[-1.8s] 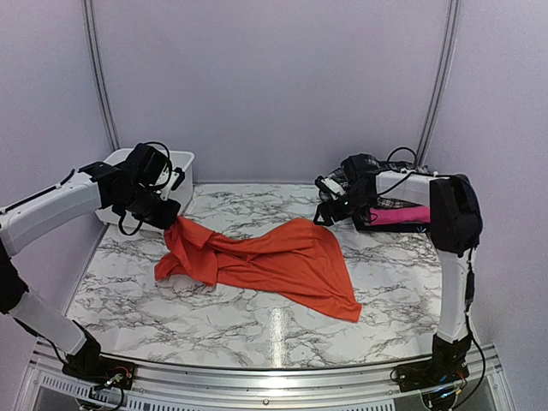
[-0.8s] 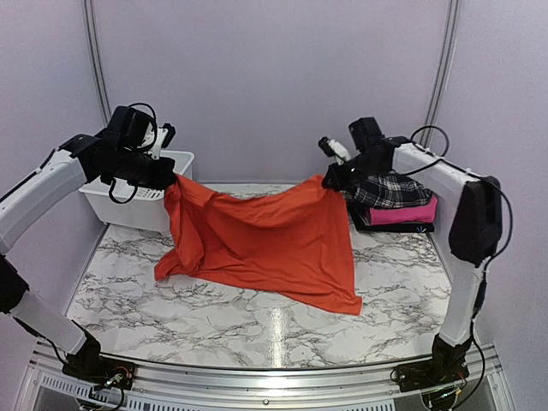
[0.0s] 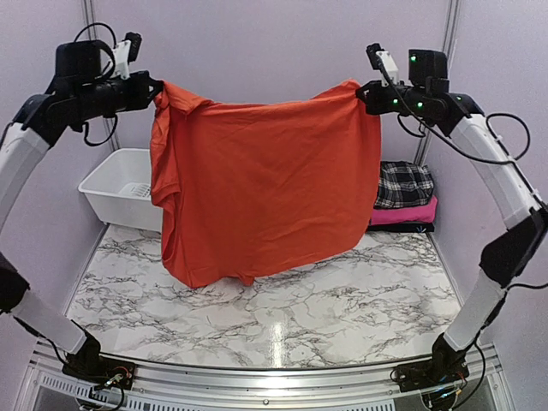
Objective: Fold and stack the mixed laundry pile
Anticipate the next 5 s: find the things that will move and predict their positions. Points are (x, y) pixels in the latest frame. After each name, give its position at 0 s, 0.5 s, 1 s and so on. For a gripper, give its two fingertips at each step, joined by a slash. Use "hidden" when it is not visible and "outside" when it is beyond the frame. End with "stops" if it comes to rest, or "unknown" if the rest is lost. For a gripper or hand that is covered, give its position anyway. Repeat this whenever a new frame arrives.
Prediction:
orange T-shirt: (260, 182) (265, 152) (272, 208) (269, 216) (269, 217) (271, 226) (268, 255) (265, 271) (262, 272) stops
robot's left gripper: (160, 86)/(160, 86) (168, 45)/(168, 45) (137, 164)/(156, 162) (152, 187)/(178, 185) (191, 238)/(207, 240) (192, 268)/(198, 269) (186, 340)/(191, 341) (171, 273)/(203, 265) (171, 277)/(192, 269) (145, 296)/(166, 281) (168, 254)/(185, 244)
robot's right gripper: (357, 93)/(357, 93) (361, 57)/(361, 57) (369, 186)/(389, 180) (346, 195)/(362, 192) (317, 229)/(326, 227) (326, 253)/(332, 251) (345, 302)/(352, 302) (336, 278)/(348, 278) (333, 292)/(344, 293) (344, 289)/(356, 292) (343, 293)/(354, 294)

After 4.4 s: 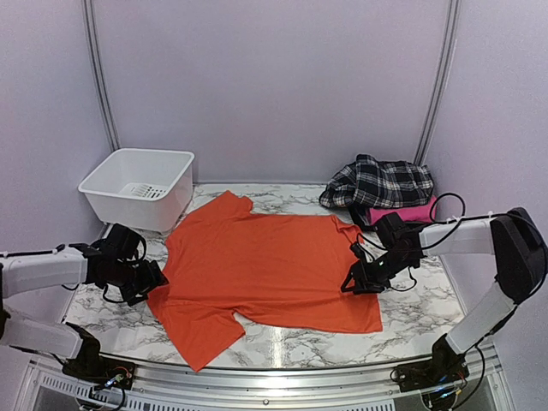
orange T-shirt: (259, 274) (260, 275) (259, 273) (258, 272) (258, 270) (259, 266) (260, 262) (261, 262) (261, 263) (261, 269) (262, 278)
robot's left gripper: (148, 295)/(168, 281) (162, 259)/(181, 248) (187, 239)/(200, 234) (184, 230)/(203, 225) (187, 268)/(204, 267) (190, 249)/(207, 246) (175, 252)/(197, 245) (157, 321)/(173, 313) (166, 322)/(179, 316) (173, 335)/(173, 335) (164, 342)/(174, 336)
robot's right gripper: (343, 289)/(355, 291) (343, 293)/(354, 294) (338, 282)/(349, 284) (343, 260)/(355, 262) (351, 295)/(362, 297) (348, 295)/(358, 298) (363, 294)/(374, 298) (371, 299)/(383, 303) (366, 304)/(373, 306) (375, 313)/(375, 313) (379, 334)/(379, 334)

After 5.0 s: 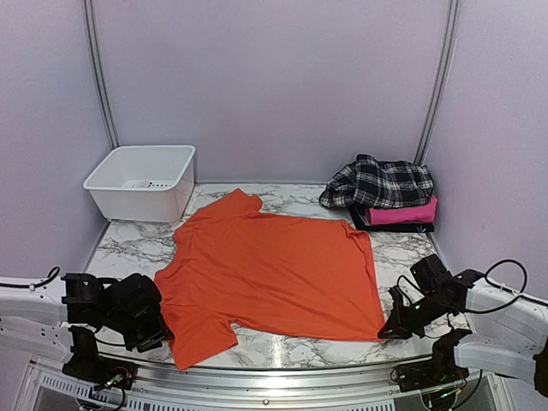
orange T-shirt: (262, 278) (262, 278) (263, 280) (264, 280) (264, 273) (265, 264) (265, 259) stops
robot's left gripper: (162, 344)/(173, 337) (164, 342)/(173, 337) (175, 337)/(179, 335) (170, 332)/(170, 332) (170, 297)/(170, 297) (177, 272)/(177, 272) (183, 259)/(183, 259) (186, 252)/(186, 252) (189, 252)/(189, 252) (188, 247)/(196, 246) (154, 266)/(172, 259)
robot's right gripper: (379, 335)/(379, 335) (379, 335)/(379, 335) (380, 335)/(380, 335) (383, 333)/(383, 333) (385, 314)/(385, 314) (388, 303)/(388, 303) (383, 296)/(383, 296) (381, 290)/(381, 290) (378, 291)/(378, 291) (373, 281)/(381, 287) (378, 289)/(390, 299)

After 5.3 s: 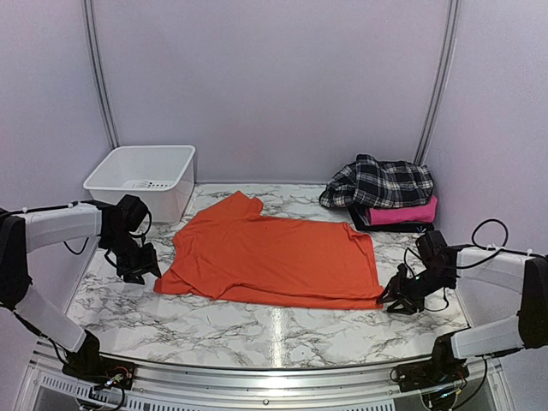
orange T-shirt: (265, 258) (265, 258) (266, 258) (266, 260) (262, 270) stops
robot's left gripper: (145, 282)/(161, 276) (150, 291)/(163, 286) (160, 289)/(163, 287) (156, 291)/(156, 291) (145, 293)/(154, 290) (182, 303)/(192, 300) (192, 312)/(204, 311) (206, 315)/(222, 315) (215, 315)/(218, 316) (217, 283)/(217, 283) (215, 264)/(215, 264)
robot's right gripper: (377, 301)/(388, 309) (372, 297)/(382, 305) (375, 304)/(382, 309) (384, 306)/(384, 306) (383, 303)/(393, 309) (380, 297)/(387, 302) (379, 299)/(382, 301) (380, 300)/(380, 300) (380, 300)/(380, 300) (379, 291)/(379, 291) (375, 281)/(375, 281)

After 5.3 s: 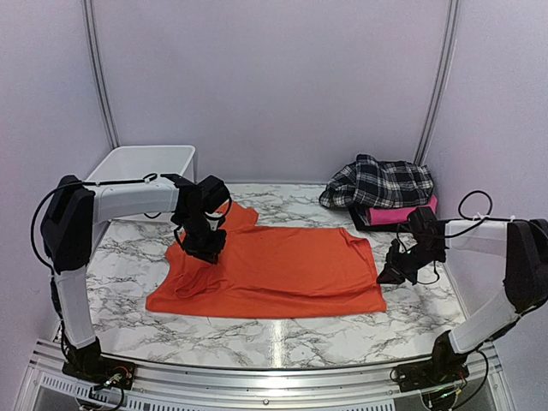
robot's left gripper: (214, 262)/(216, 262) (202, 259)/(213, 259) (192, 253)/(212, 252) (168, 271)/(190, 267) (160, 287)/(182, 280) (173, 291)/(194, 282) (178, 246)/(196, 235) (163, 269)/(176, 266) (167, 295)/(176, 290) (171, 296)/(181, 288) (177, 292)/(186, 284)
robot's right gripper: (378, 279)/(378, 280) (376, 270)/(381, 273) (336, 289)/(341, 290) (334, 281)/(338, 283) (324, 274)/(327, 275) (321, 283)/(324, 284) (336, 269)/(339, 270) (327, 267)/(331, 268) (264, 236)/(271, 238) (209, 266)/(218, 265) (210, 267)/(216, 266)

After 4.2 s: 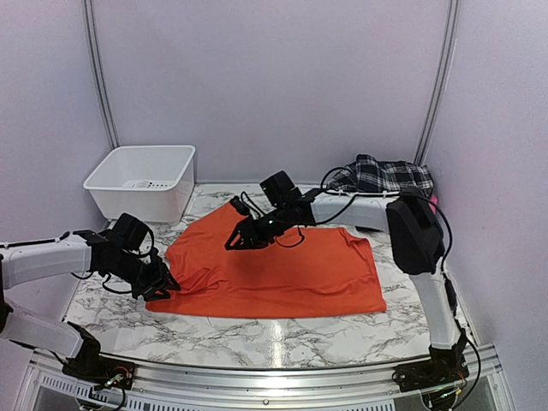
orange T-shirt: (262, 268) (262, 268) (262, 268) (262, 268) (263, 267) (264, 267) (264, 267) (264, 267) (262, 269) (259, 277) (258, 284)
robot's left gripper: (170, 295)/(180, 288) (174, 293)/(183, 284) (179, 289)/(187, 282) (181, 284)/(187, 278) (186, 271)/(191, 266) (195, 256)/(195, 256) (193, 254)/(200, 250) (173, 256)/(199, 245) (169, 294)/(196, 282) (162, 303)/(191, 293) (174, 294)/(204, 288)
robot's right gripper: (227, 248)/(235, 249) (209, 269)/(217, 267) (208, 267)/(217, 266) (217, 271)/(217, 271) (231, 257)/(231, 257) (230, 255)/(230, 255) (242, 259)/(249, 260) (294, 248)/(310, 248) (334, 298)/(350, 301) (334, 305)/(350, 307) (326, 294)/(341, 296)

